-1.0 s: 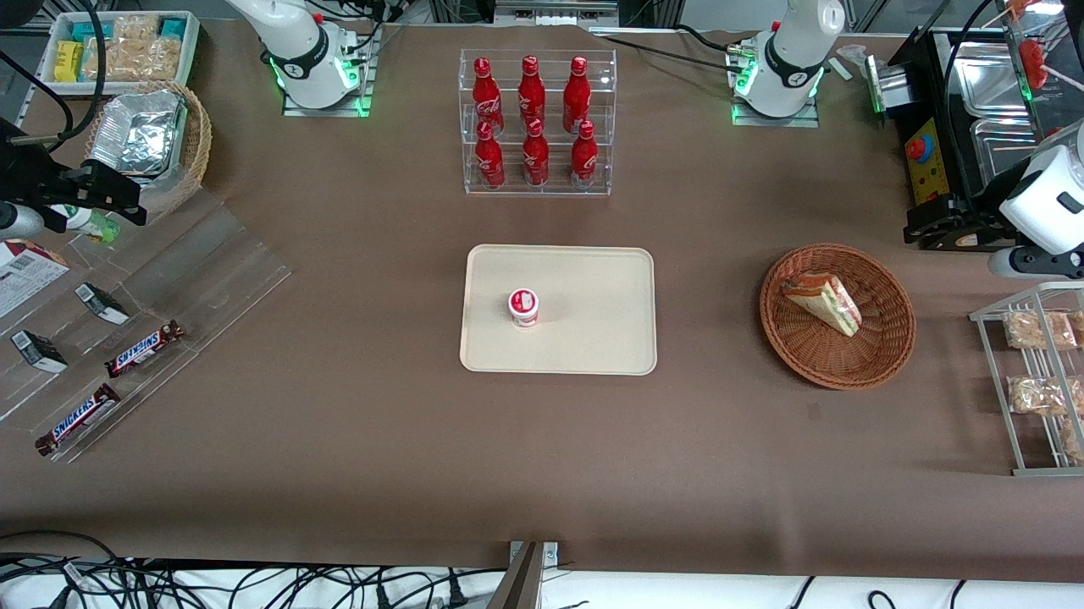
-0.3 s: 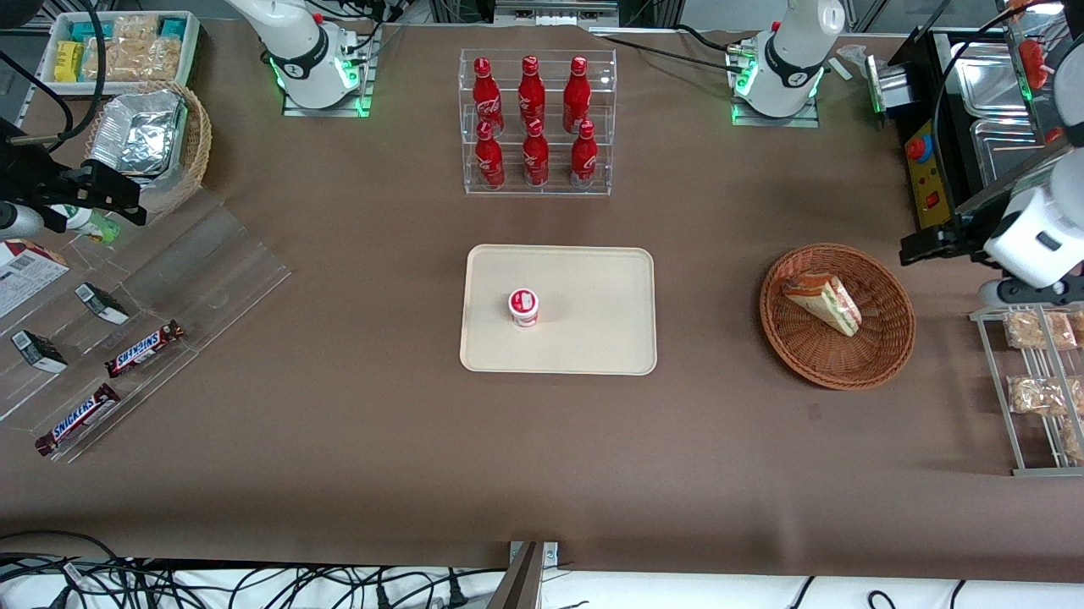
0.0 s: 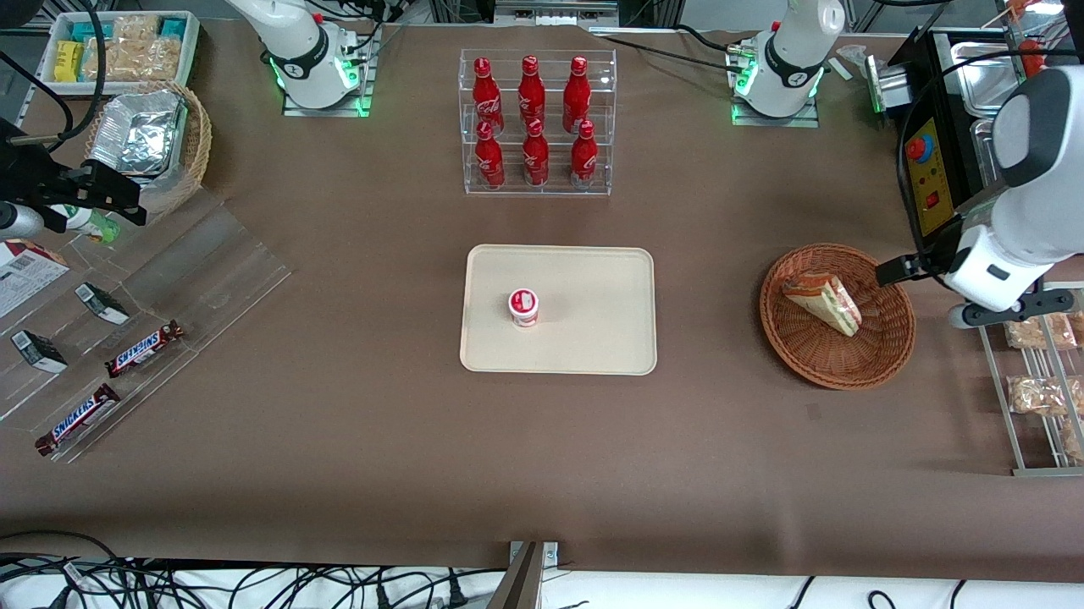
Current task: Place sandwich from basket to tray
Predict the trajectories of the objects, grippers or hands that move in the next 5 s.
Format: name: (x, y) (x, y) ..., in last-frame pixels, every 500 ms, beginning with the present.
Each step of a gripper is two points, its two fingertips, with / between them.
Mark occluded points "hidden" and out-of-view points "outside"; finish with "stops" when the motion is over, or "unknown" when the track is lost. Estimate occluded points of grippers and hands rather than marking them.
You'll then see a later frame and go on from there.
wrapped triangular sandwich: (825, 303) (825, 303) (825, 303) (825, 303) (825, 303) (825, 303) (837, 306) (863, 290) (849, 277) (783, 271) (698, 277)
gripper: (882, 280)/(940, 268) (849, 294)/(891, 269) (830, 301)/(863, 271) (817, 305)/(844, 274) (814, 309)/(838, 276) (816, 308)/(832, 285) (827, 307)/(835, 296) (859, 291)/(867, 283) (849, 274)/(860, 267) (777, 258)/(789, 254) (678, 258)/(690, 257)

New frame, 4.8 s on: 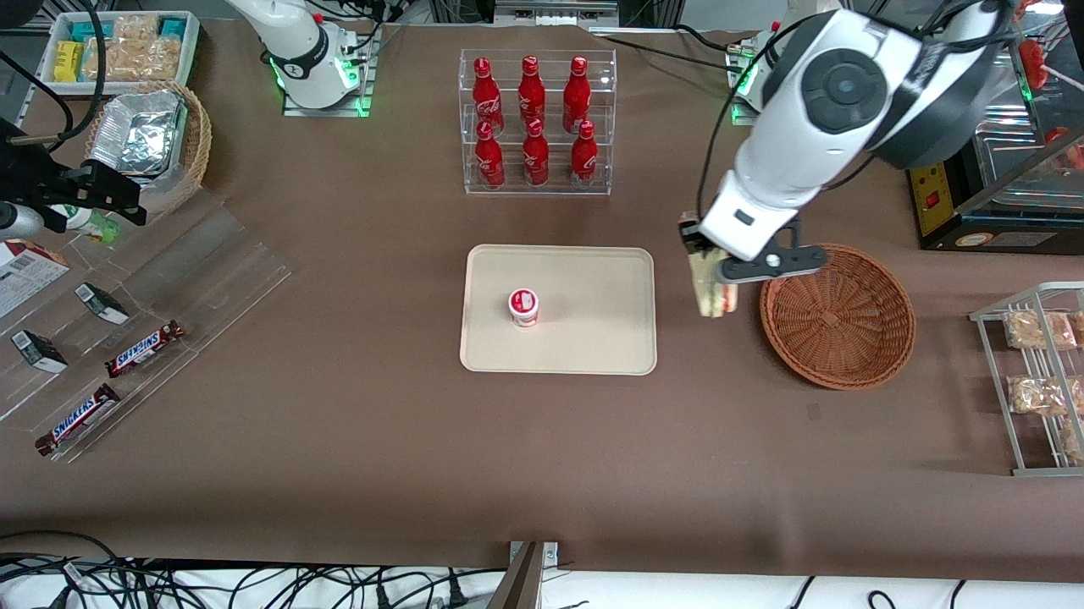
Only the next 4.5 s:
wrapped triangular sandwich: (711, 272) (667, 286) (623, 299) (614, 306) stops
gripper: (703, 254)/(715, 253) (638, 269)/(649, 269) (618, 283)/(628, 284) (606, 297)/(616, 297) (604, 298)/(614, 298) (592, 305)/(630, 304) (652, 328)/(704, 313) (720, 332)/(772, 308) (782, 307)/(838, 285) (876, 266)/(939, 253)

